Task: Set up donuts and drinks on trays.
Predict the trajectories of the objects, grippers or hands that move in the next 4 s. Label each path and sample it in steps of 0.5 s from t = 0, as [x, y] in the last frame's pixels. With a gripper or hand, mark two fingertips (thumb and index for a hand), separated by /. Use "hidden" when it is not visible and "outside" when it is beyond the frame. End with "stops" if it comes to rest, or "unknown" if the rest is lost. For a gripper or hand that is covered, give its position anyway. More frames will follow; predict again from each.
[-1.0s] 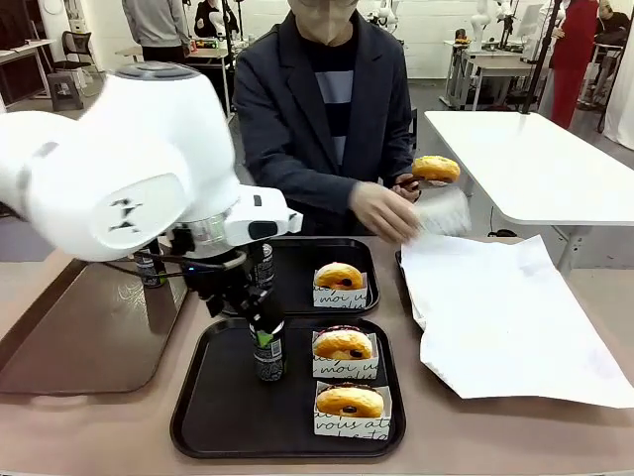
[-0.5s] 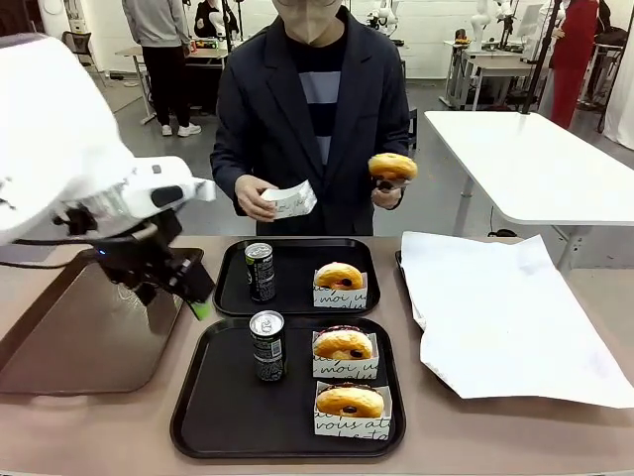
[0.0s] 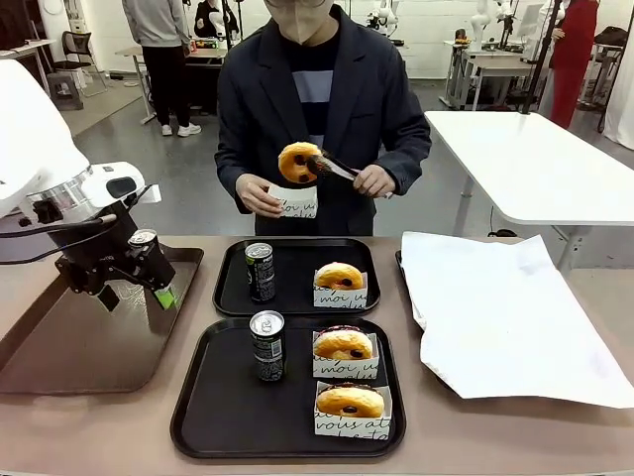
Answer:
glazed donut: [300, 163] [300, 185] [304, 208] [325, 229] [343, 247] stops
white printed paper holder: [291, 201] [298, 210] [307, 220] [325, 241] [340, 257] stops
metal tongs: [345, 174] [358, 170] [372, 168] [387, 174] [397, 179] [387, 179] [377, 179] [383, 183] [392, 187]
human hand on the left: [274, 187]/[282, 203] [278, 196]/[287, 210] [280, 203]/[288, 215] [276, 209]/[274, 216] [273, 213]/[263, 217] outside outside outside outside
human hand on the right: [356, 181]/[362, 189] [367, 177]/[368, 190] [377, 173]/[375, 190] [381, 177]/[382, 191] [381, 180]/[386, 192] [372, 180]/[377, 194] [362, 180]/[369, 196] [368, 184]/[374, 199] [376, 187]/[381, 203]
robot's left gripper: [166, 304]/[117, 306] [170, 300]/[121, 300] [132, 266]/[93, 283] [29, 228]/[22, 271] outside/[11, 260] outside stops

